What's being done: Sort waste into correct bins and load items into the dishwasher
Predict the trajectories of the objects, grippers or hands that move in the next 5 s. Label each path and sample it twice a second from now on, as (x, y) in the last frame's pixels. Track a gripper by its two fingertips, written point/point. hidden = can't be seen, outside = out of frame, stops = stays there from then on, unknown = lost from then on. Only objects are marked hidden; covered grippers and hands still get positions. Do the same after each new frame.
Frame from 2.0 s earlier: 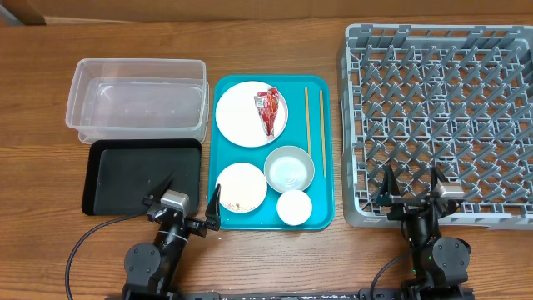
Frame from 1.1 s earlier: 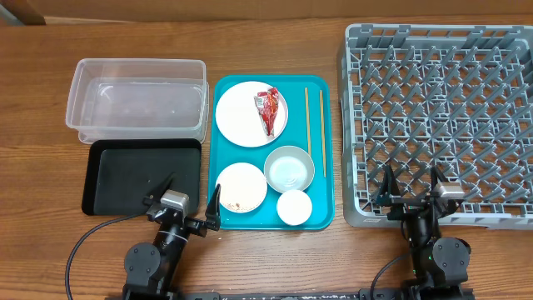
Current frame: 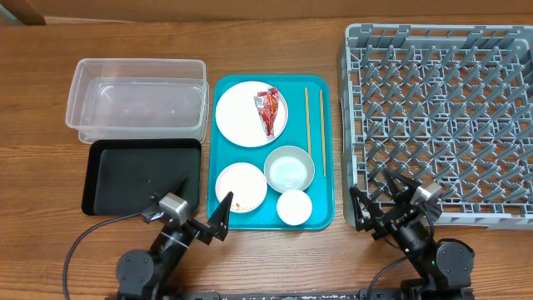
white cup: (294, 208) (294, 208) (294, 208) (295, 208) (292, 205) (289, 184) (290, 168) (309, 163) (357, 171) (383, 179) (378, 188)
robot's left gripper: (191, 173)/(230, 193) (189, 164)/(231, 184) (222, 176)/(253, 187) (272, 203)/(292, 208) (275, 210)/(275, 210) (271, 161)/(271, 161) (281, 161)/(281, 161) (281, 161)/(280, 160) (267, 168)/(283, 166) (261, 176)/(280, 172) (260, 178)/(279, 176)
robot's right gripper: (352, 187)/(383, 168) (371, 190)/(408, 176) (366, 172)/(407, 169) (363, 162)/(399, 164) (364, 165)/(398, 167) (353, 160)/(382, 155) (310, 188)/(326, 155) (293, 178)/(302, 157) (365, 181)/(393, 179) (374, 182)/(402, 191) (372, 182)/(404, 193)

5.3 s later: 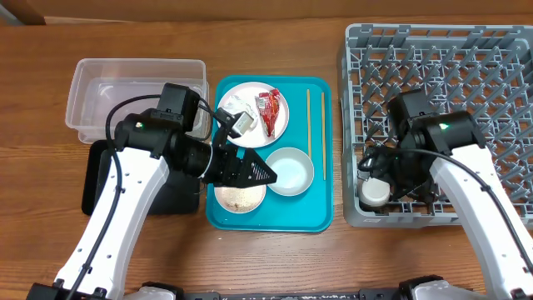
pale pink bowl: (240, 188) (240, 188) (240, 188) (239, 191) (222, 186) (196, 177) (176, 171) (162, 163) (164, 160) (184, 163) (217, 182)
white rice: (240, 192) (240, 192) (240, 192) (239, 194) (222, 189) (191, 186) (166, 191) (156, 193) stops
robot's left gripper: (257, 178)/(276, 178) (259, 176)/(292, 185) (252, 192)/(276, 198) (259, 200)/(266, 201) (255, 199)/(255, 199) (200, 162)/(200, 162) (171, 159)/(171, 159) (156, 154)/(156, 154) (157, 151)/(157, 151) (180, 152)/(180, 152) (238, 184)/(238, 185)
robot's right gripper: (366, 176)/(409, 191) (380, 151)/(422, 161) (372, 166)/(414, 172) stops

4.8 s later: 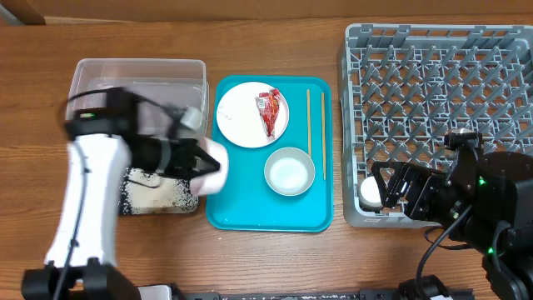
pale pink bowl: (208, 167) (221, 186) (235, 190) (242, 191) stops
crumpled white napkin: (238, 111) (238, 111) (238, 111) hidden hidden hidden hidden (138, 105) (144, 104) hidden hidden
red wrapper: (268, 111) (268, 111) (268, 111) (268, 111) (268, 111) (268, 111) (268, 111) (268, 111) (264, 120) (222, 116) (172, 109)
robot's left gripper: (219, 168)/(219, 168) (247, 191)/(247, 191) (243, 180)/(260, 182) (241, 111)/(275, 114) (232, 113)/(249, 113) (242, 102)/(242, 102) (175, 91)/(194, 86) (253, 99)/(278, 104) (262, 125)/(262, 125) (187, 95)/(187, 94) (157, 113)/(184, 106)

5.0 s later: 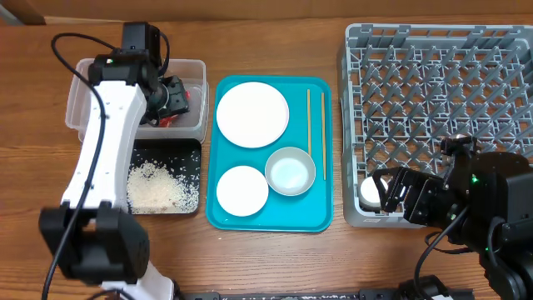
light grey bowl: (290, 172) (290, 172) (290, 172) (290, 172) (290, 172) (290, 172) (290, 172) (290, 172) (290, 172) (290, 172) (299, 161)
robot's left gripper: (157, 113)/(184, 106) (154, 126)/(209, 127) (162, 127)/(216, 130) (134, 123)/(190, 125) (125, 165)/(177, 163) (139, 176)/(185, 173) (144, 178)/(188, 174) stops
robot's right gripper: (375, 175)/(419, 184) (375, 175)/(419, 184) (375, 175)/(419, 184) (375, 175)/(419, 184) (375, 175)/(419, 184) (375, 175)/(419, 184) (375, 175)/(419, 184) (371, 166)/(414, 173) (310, 176)/(346, 174) (298, 162)/(329, 165) (318, 176)/(319, 176)

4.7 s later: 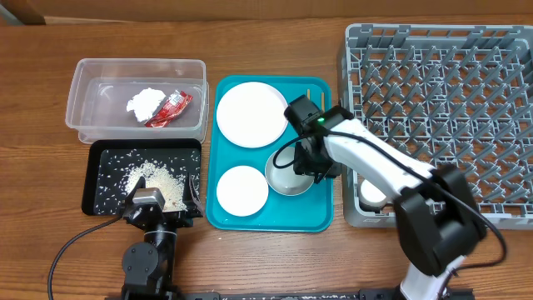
light grey bowl: (290, 172) (305, 154) (385, 116) (452, 102) (459, 110) (455, 112) (454, 112) (454, 113) (454, 113) (449, 111) (450, 109)
robot's right gripper: (306, 170)/(324, 171) (325, 171)/(325, 171) (429, 119)/(429, 119) (488, 127)/(489, 127) (475, 131)/(475, 131) (472, 134)/(472, 134) (476, 129)/(476, 129) (470, 133)/(470, 133) (474, 131)/(474, 131) (469, 127)/(470, 127) (471, 117)/(471, 117)

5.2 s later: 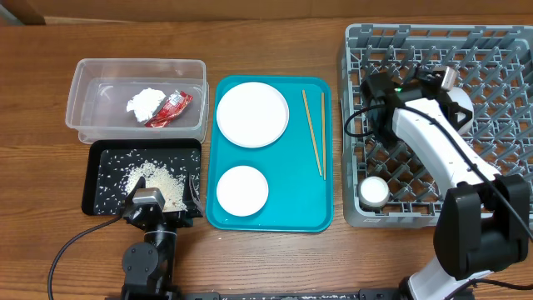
pale pink bowl: (242, 191) (242, 191) (242, 191) (242, 191) (242, 191) (242, 191) (242, 191) (246, 191) (251, 190) (314, 167) (416, 130)
light grey bowl: (452, 108) (450, 116) (449, 118) (451, 115) (439, 122) (419, 134) (409, 140) stops
robot's right gripper: (473, 117)/(473, 117) (468, 129)/(468, 129) (470, 128)/(470, 128) (470, 121)/(470, 121) (449, 127)/(454, 127) (421, 137)/(435, 136) (326, 143)/(353, 140) (262, 187)/(283, 183) (271, 189)/(280, 188) (284, 187)/(284, 187) (374, 123)/(374, 123)

